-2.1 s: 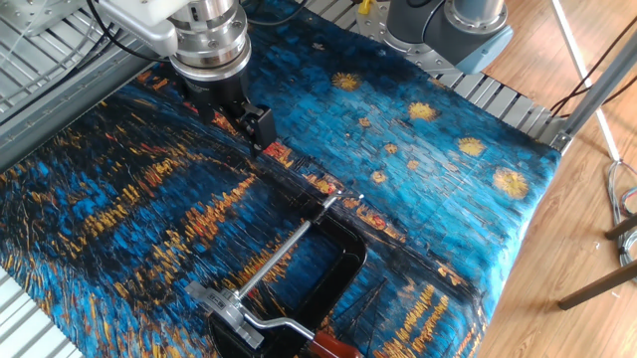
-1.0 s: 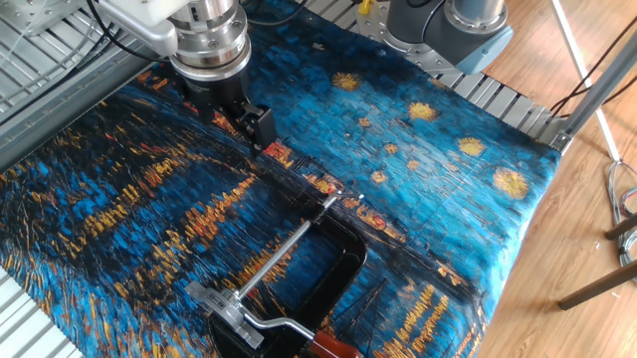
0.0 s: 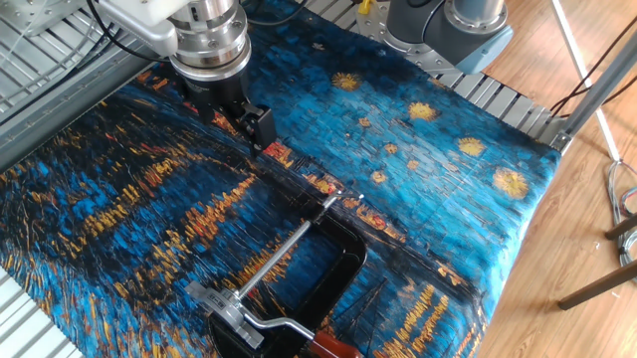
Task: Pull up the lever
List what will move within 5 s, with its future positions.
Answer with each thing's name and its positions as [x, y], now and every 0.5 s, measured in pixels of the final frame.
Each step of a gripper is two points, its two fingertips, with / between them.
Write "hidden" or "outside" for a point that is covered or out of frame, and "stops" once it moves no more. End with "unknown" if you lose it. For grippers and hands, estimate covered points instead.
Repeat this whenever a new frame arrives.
gripper: [256, 151]/[212, 122] [237, 144]/[237, 144] [248, 157]/[247, 156] [258, 167]/[257, 166] [262, 171]/[262, 170] [265, 171]/[264, 171] [278, 165]/[277, 164] [280, 164]/[279, 163] [277, 206]/[276, 206] [274, 251]/[273, 251] [276, 259]/[275, 259]

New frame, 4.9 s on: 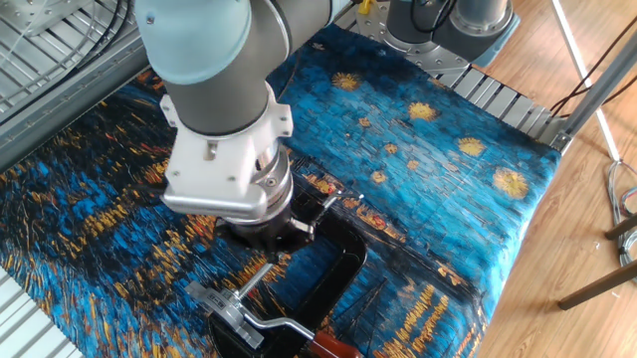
gripper: [277, 258]/[276, 257] [276, 267]/[275, 268] [274, 298]/[273, 298] [279, 316]/[272, 318] [282, 319]/[269, 326] [283, 313]/[269, 322] [285, 312]/[271, 321] [300, 309]/[283, 323] [309, 312]/[293, 327] [312, 317]/[297, 332] [311, 318]/[295, 334]

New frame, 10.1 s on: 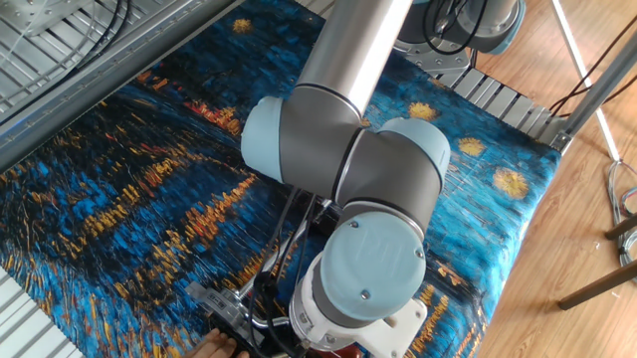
gripper: [314, 325]/[305, 338] [312, 324]/[304, 336] [314, 324]/[302, 341] [310, 330]/[305, 337] [312, 330]/[308, 335] [313, 330]/[305, 340] [307, 306]/[295, 323] [306, 301]/[293, 321] [312, 312]/[299, 333] [313, 313]/[297, 337] [323, 306]/[307, 334]

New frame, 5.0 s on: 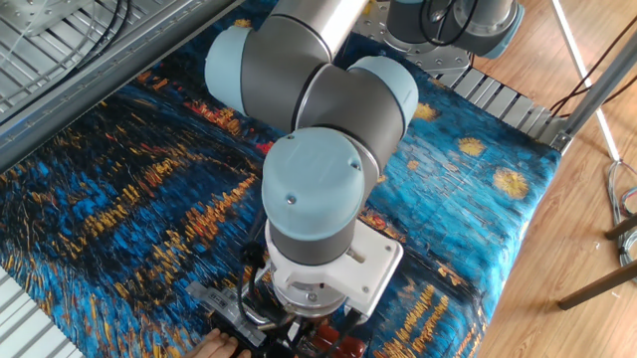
gripper: [321, 307]/[306, 334] [330, 312]/[312, 341] [338, 319]/[315, 353] [348, 314]/[324, 346] [373, 331]/[352, 356] [395, 343]/outside [401, 351]/outside [391, 355]/outside [379, 351]/outside [387, 356]/outside outside

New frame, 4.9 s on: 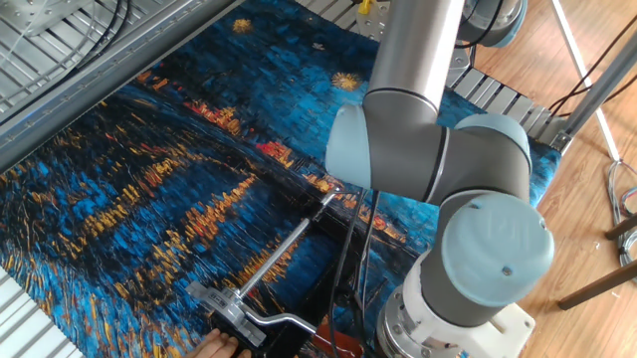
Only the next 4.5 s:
gripper: outside outside outside outside [359, 352]/outside [355, 346]/[350, 353] [361, 339]/[355, 347] [385, 343]/[378, 351] [389, 351]/outside outside

